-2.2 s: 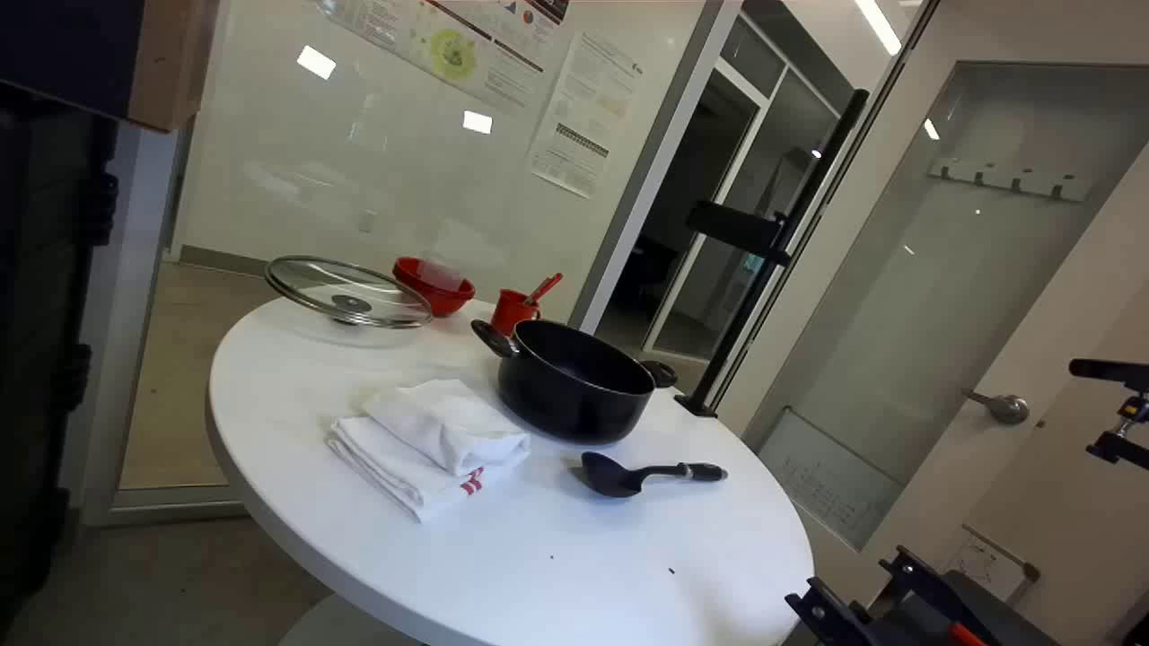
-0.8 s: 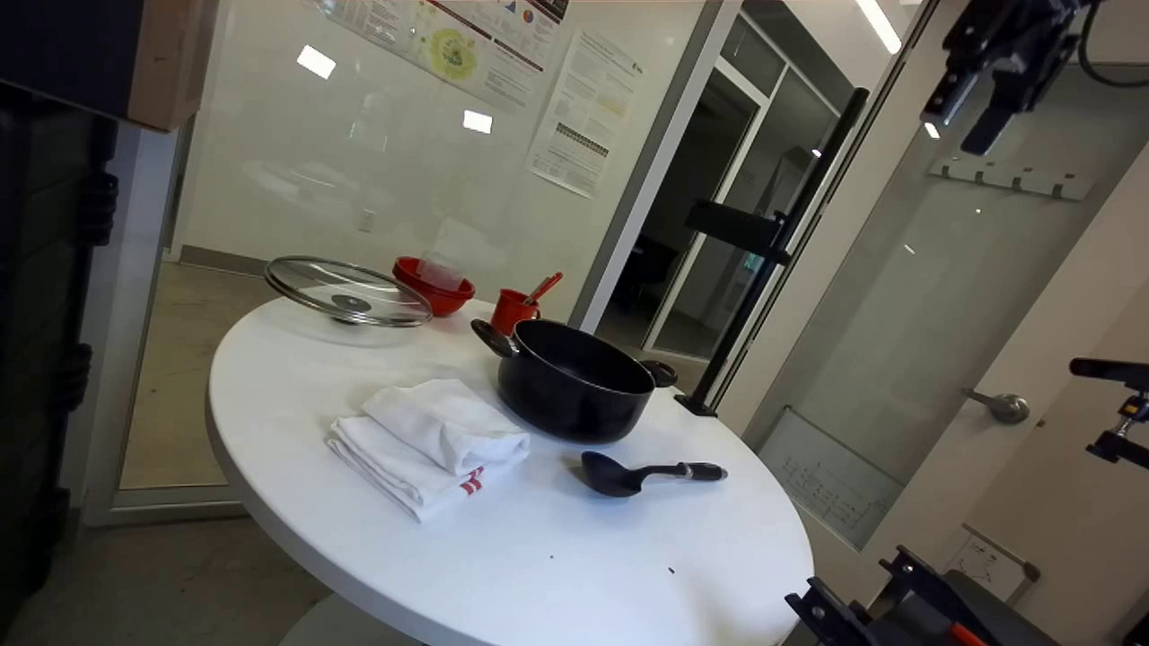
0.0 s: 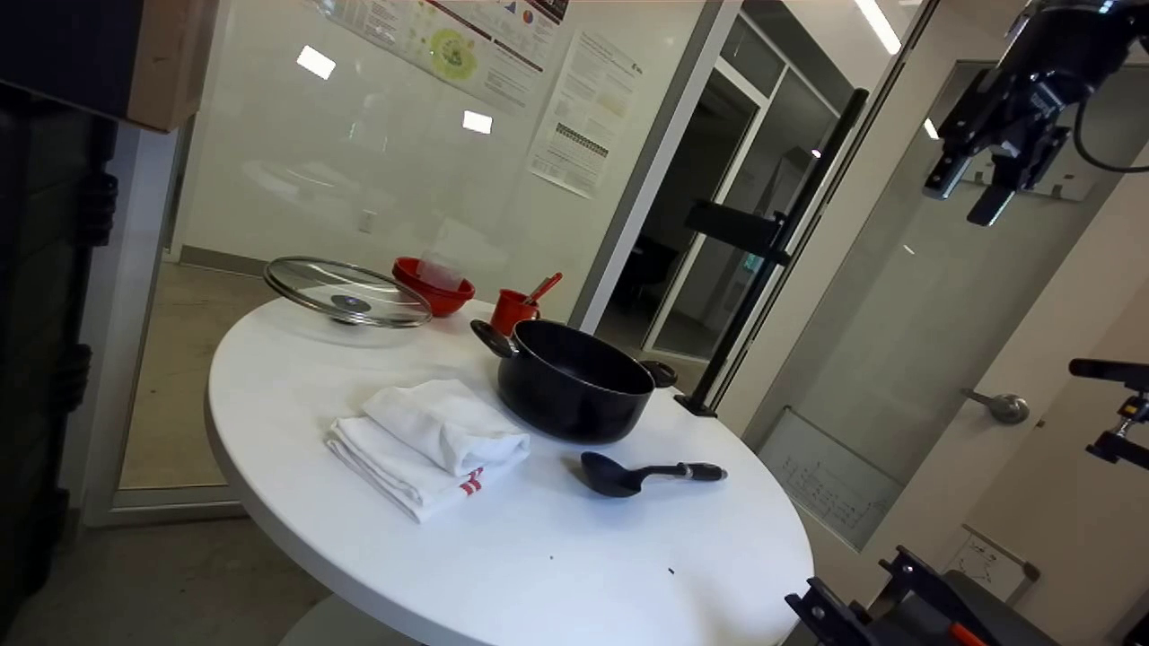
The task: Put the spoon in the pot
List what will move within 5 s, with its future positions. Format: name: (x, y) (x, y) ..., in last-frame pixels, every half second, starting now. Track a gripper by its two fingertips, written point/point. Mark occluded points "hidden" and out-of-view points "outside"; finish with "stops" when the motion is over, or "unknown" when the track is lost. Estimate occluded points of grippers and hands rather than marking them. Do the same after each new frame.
gripper: (974, 222)/(931, 199) (951, 259)/(906, 235) (900, 307)/(862, 291) (808, 315)/(783, 306) (784, 337)/(770, 332) (779, 336)/(774, 335) (775, 332)/(795, 336) (770, 344)/(811, 350) (757, 341)/(805, 343) (760, 337)/(812, 343) (737, 306)/(782, 324)

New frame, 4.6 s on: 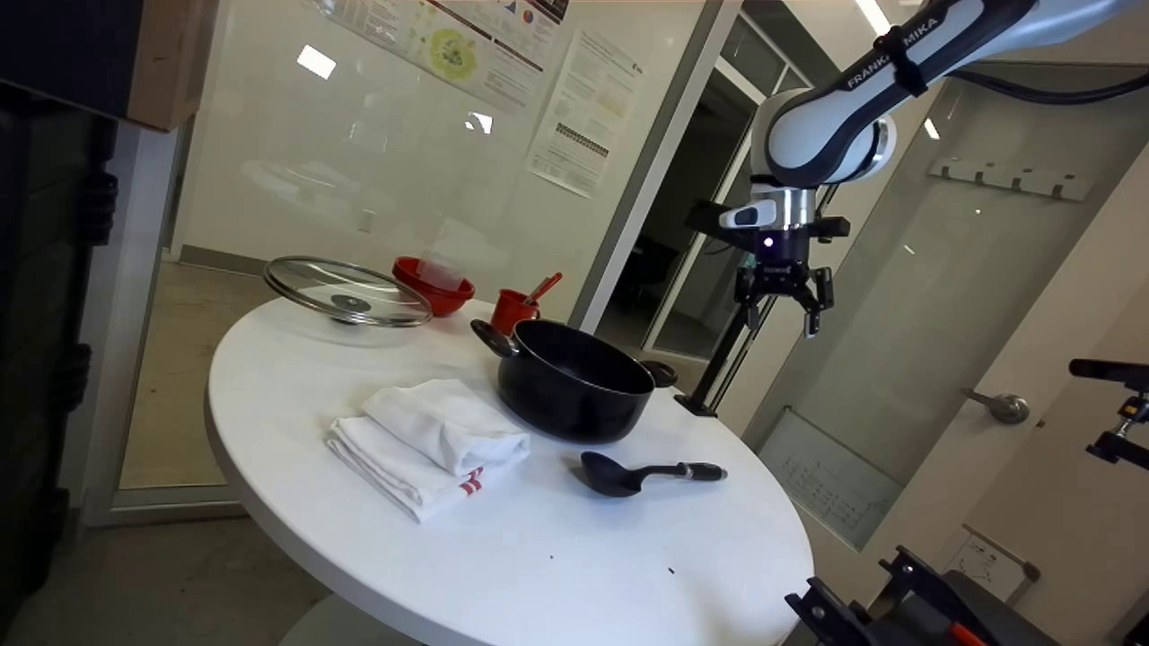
gripper: (756, 330)/(808, 337) (736, 306)/(778, 326) (723, 334)/(762, 362) (717, 385)/(763, 412) (723, 428)/(772, 453) (718, 436)/(766, 459) (702, 434)/(747, 459) (694, 434)/(735, 464) (689, 448)/(727, 481) (698, 460)/(717, 477) (700, 460)/(712, 471)

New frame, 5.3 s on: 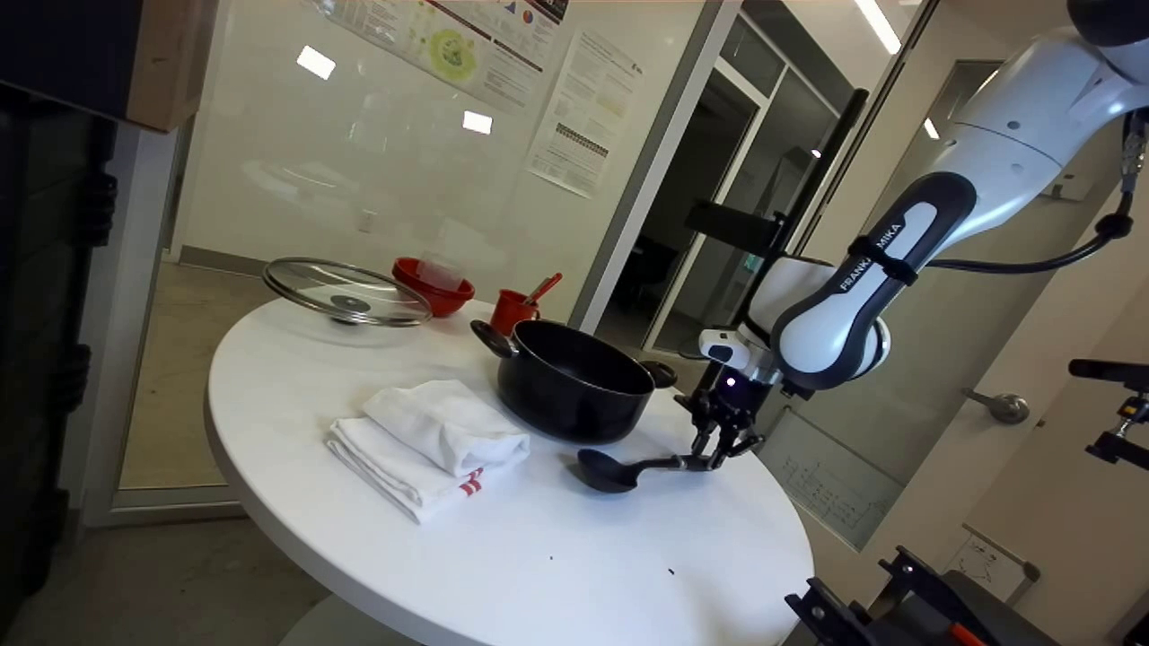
black serving spoon: (644, 470) (636, 458) (643, 416) (668, 354) (681, 310) (665, 305) (642, 323) (631, 347) (623, 366) (623, 376) (624, 380)
gripper: (696, 454)/(709, 467) (690, 446)/(701, 457) (694, 402)/(705, 413) (705, 334)/(717, 343) (727, 256)/(740, 264) (715, 233)/(728, 240) (678, 252)/(691, 259) (668, 279)/(680, 288) (671, 314)/(683, 322) (672, 328)/(690, 341) (666, 322)/(702, 349)

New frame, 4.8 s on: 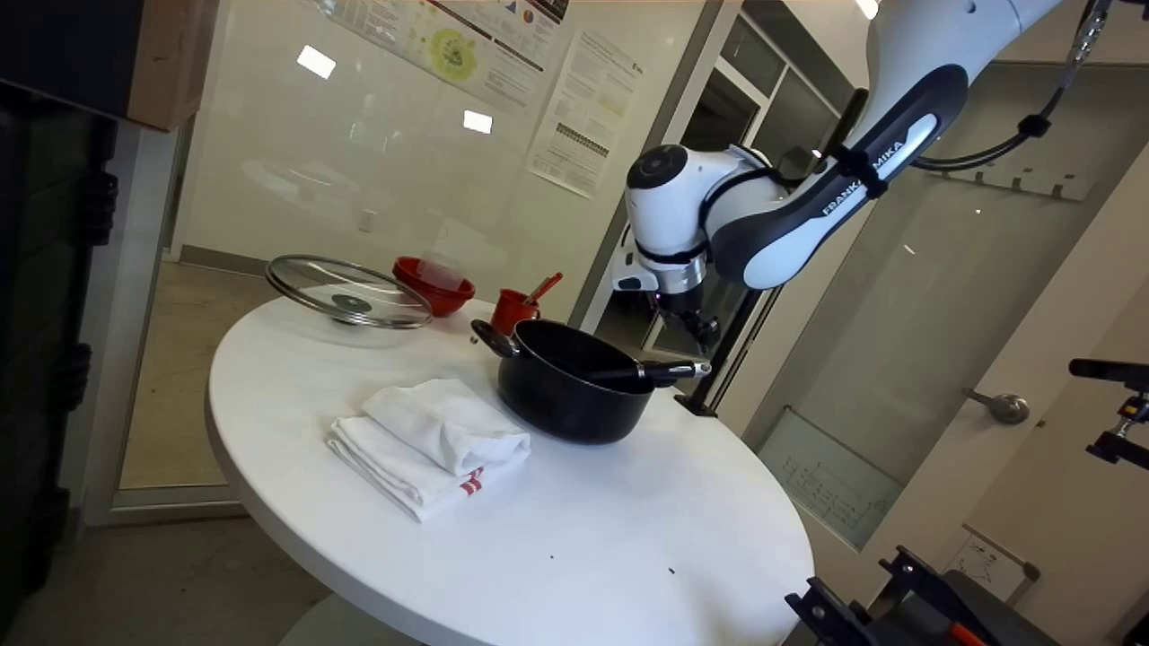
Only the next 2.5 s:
gripper: (669, 326)/(699, 348) (658, 303)/(694, 333) (642, 239)/(676, 276) (614, 204)/(653, 251) (571, 254)/(622, 305) (563, 273)/(617, 324)

